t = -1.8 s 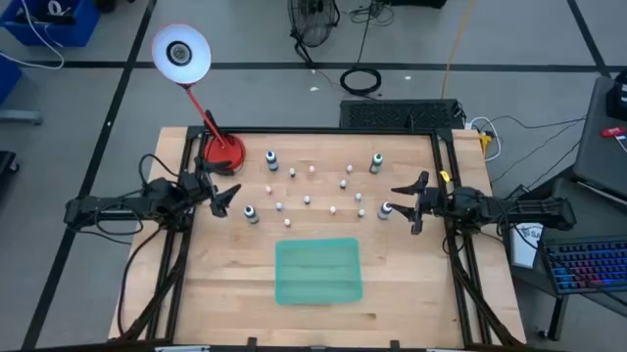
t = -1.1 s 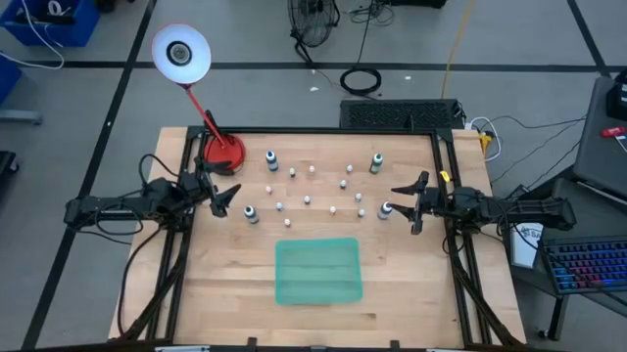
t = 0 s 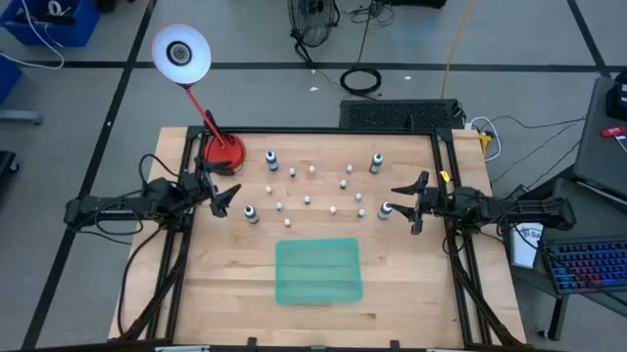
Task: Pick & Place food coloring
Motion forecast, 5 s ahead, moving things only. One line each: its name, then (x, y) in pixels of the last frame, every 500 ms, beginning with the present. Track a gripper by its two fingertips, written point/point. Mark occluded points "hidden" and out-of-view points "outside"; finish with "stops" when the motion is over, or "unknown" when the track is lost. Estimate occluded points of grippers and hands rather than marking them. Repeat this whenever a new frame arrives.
robot's right gripper: (391, 202)/(393, 189) (391, 202)/(393, 189) (391, 202)/(393, 189) (391, 202)/(393, 189) (391, 202)/(393, 189) (391, 202)/(393, 189) (391, 202)/(393, 189) (394, 197)/(395, 186) (396, 155)/(404, 144) (380, 193)/(388, 184) (383, 198)/(392, 190)

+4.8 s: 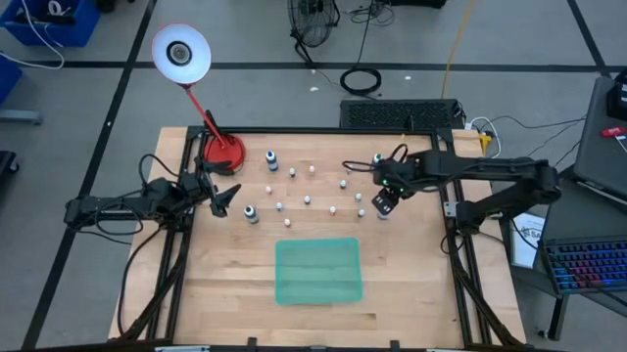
robot's right gripper: (383, 196)/(392, 188) (387, 205)/(396, 197) (387, 212)/(396, 204) (382, 236)/(389, 228) (337, 209)/(339, 198) (335, 161)/(339, 150) (343, 163)/(347, 153) (346, 168)/(350, 158) stops

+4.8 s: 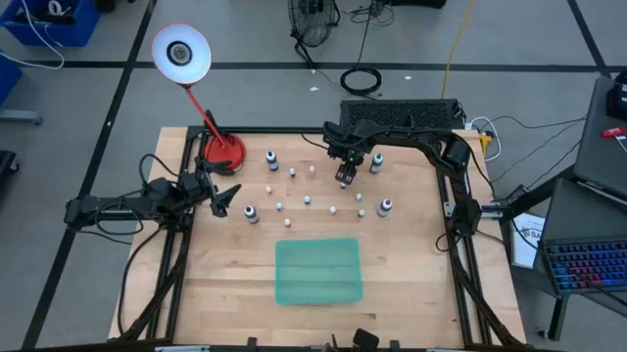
robot's right gripper: (347, 170)/(351, 160) (349, 167)/(350, 163) (348, 162)/(349, 159) (335, 198)/(335, 194) (312, 255)/(312, 252) (320, 259)/(320, 256) (324, 263)/(324, 258) (324, 255)/(324, 241) (351, 182)/(358, 170) (340, 184)/(344, 173) (339, 185)/(343, 175)

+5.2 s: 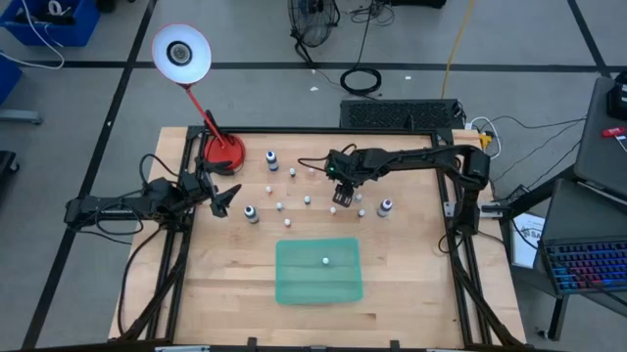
robot's right gripper: (339, 186)/(342, 176) (339, 185)/(343, 176) (339, 183)/(342, 178) (339, 183)/(340, 180) (317, 216)/(318, 213) (319, 266)/(318, 262) (327, 281)/(326, 278) (330, 287)/(329, 277) (334, 268)/(334, 259) (353, 193)/(357, 184) (355, 197)/(362, 185)

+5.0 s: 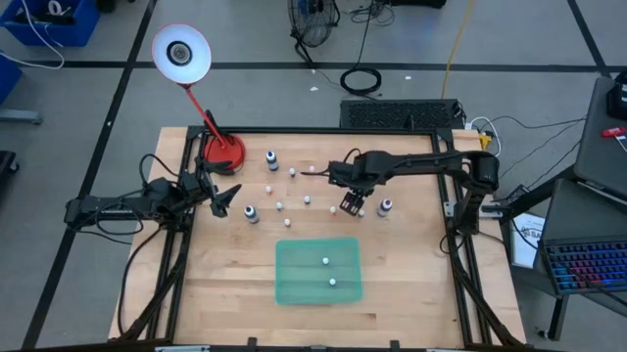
robot's right gripper: (355, 197)/(362, 185) (354, 198)/(360, 188) (356, 198)/(362, 189) (355, 198)/(359, 192) (352, 195)/(354, 192) (337, 218)/(337, 214) (315, 264)/(315, 260) (313, 266)/(312, 263) (313, 268)/(313, 264) (311, 272)/(308, 261) (334, 232)/(336, 221)

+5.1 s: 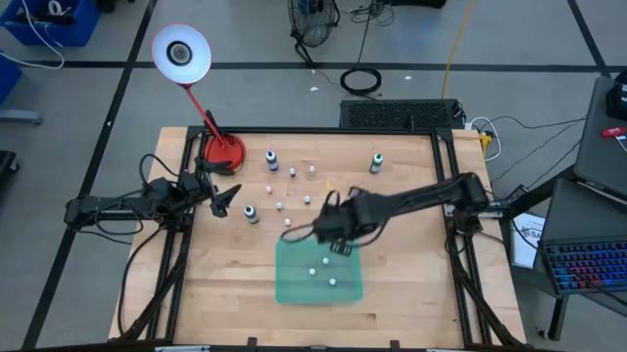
robot's right gripper: (343, 223)/(346, 212) (354, 213)/(359, 204) (358, 215)/(362, 206) (356, 216)/(360, 207) (353, 212)/(353, 209) (322, 238)/(322, 235) (324, 282)/(323, 279) (323, 278)/(322, 275) (322, 283)/(319, 273) (321, 260)/(319, 250) (329, 210)/(329, 195)

